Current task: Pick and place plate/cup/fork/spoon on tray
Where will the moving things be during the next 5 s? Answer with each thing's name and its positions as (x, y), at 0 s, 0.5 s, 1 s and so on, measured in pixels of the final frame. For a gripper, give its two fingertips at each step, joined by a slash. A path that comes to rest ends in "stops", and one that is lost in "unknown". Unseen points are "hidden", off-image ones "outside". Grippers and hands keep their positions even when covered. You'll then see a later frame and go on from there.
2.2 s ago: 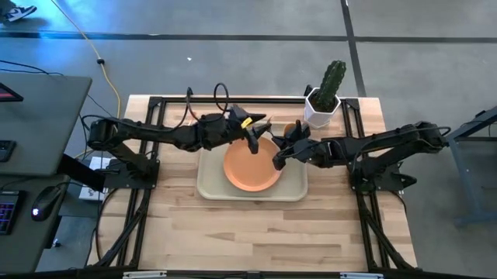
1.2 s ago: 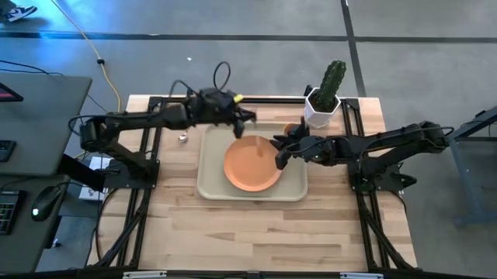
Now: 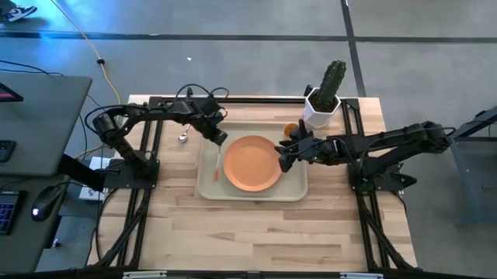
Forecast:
robot's left gripper: (221, 141)/(221, 141) (220, 138)/(221, 139) (211, 134)/(215, 136) (191, 123)/(195, 126) (183, 127)/(186, 128) (186, 128)/(188, 129) (188, 126)/(191, 127) (187, 126)/(190, 128) (185, 125)/(188, 126) (185, 127)/(186, 127) (194, 133)/(194, 133)
robot's right gripper: (275, 147)/(279, 143) (275, 144)/(279, 141) (276, 142)/(281, 138) (277, 138)/(281, 135) (278, 133)/(282, 130) (278, 130)/(283, 127) (278, 130)/(282, 128) (279, 129)/(284, 126) (282, 125)/(287, 123) (282, 127)/(286, 124) (279, 135)/(283, 133)

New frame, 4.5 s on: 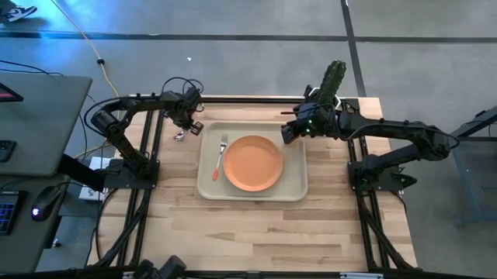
spoon with orange handle: (186, 126) hidden hidden hidden hidden hidden (212, 164) (212, 162) stops
robot's left gripper: (185, 127)/(186, 127) (194, 133)/(194, 133) (205, 124)/(205, 124) (216, 138)/(216, 138) (221, 145)/(221, 145) (218, 156)/(218, 156) (211, 165)/(211, 165) (211, 160)/(210, 160) (215, 149)/(211, 150) (218, 128)/(219, 134) (199, 117)/(199, 119)
robot's right gripper: (282, 127)/(286, 124) (279, 135)/(283, 133) (280, 138)/(282, 136) (279, 139)/(282, 137) (283, 146)/(286, 144) (286, 148)/(289, 146) (286, 149)/(289, 147) (286, 147)/(289, 146) (284, 149)/(288, 147) (282, 147)/(284, 145) (270, 144)/(270, 144)

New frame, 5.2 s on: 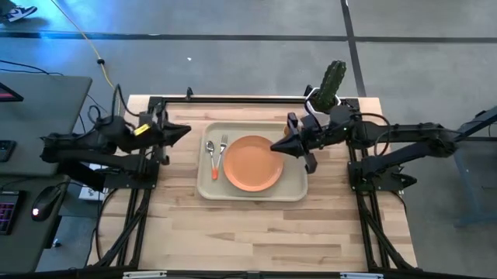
robot's left gripper: (192, 127)/(192, 127) (195, 141)/(195, 141) (198, 141)/(198, 141) (191, 131)/(191, 131) (196, 142)/(196, 142) (201, 148)/(201, 148) (194, 144)/(194, 144) (192, 141)/(192, 141) (194, 143)/(194, 143) (195, 146)/(195, 146) (192, 146)/(192, 146)
robot's right gripper: (272, 147)/(272, 147) (302, 149)/(302, 149) (294, 139)/(294, 139) (319, 140)/(319, 140) (320, 150)/(320, 150) (317, 155)/(317, 155) (323, 157)/(323, 157) (320, 150)/(320, 150) (321, 159)/(321, 159) (320, 164)/(320, 164) (319, 163)/(319, 163)

